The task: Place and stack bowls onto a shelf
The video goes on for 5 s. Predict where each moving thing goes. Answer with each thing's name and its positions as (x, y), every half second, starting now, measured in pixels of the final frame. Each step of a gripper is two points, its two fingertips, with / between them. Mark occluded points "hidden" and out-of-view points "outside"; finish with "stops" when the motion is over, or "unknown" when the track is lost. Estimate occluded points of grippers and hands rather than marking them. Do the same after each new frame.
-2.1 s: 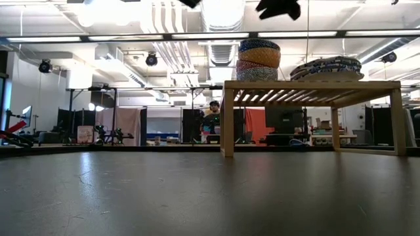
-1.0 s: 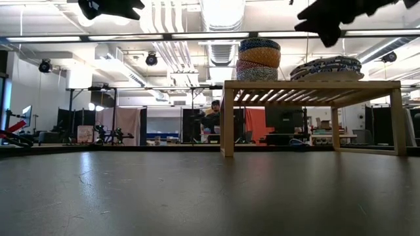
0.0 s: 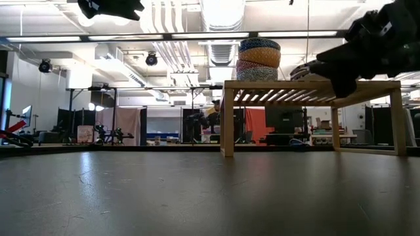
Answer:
left gripper: (144, 9)/(140, 19) (143, 11)/(140, 21) (143, 11)/(140, 21) (142, 11)/(140, 21) (142, 11)/(140, 21) (142, 13)/(140, 22) (143, 29)/(139, 36) (137, 60)/(133, 65) (125, 75)/(122, 80) (118, 73)/(115, 79) (112, 69)/(110, 75)
right gripper: (316, 56)/(308, 68) (316, 57)/(309, 68) (319, 50)/(311, 61) (330, 17)/(322, 30) (342, 7)/(336, 11) (348, 0)/(343, 0) (345, 0)/(341, 1) stops

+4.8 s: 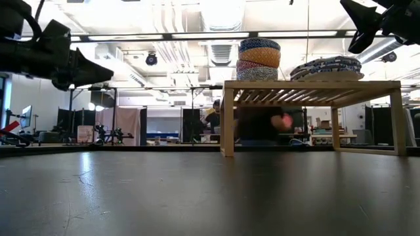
left gripper: (114, 72)/(111, 78) (111, 64)/(108, 70) stops

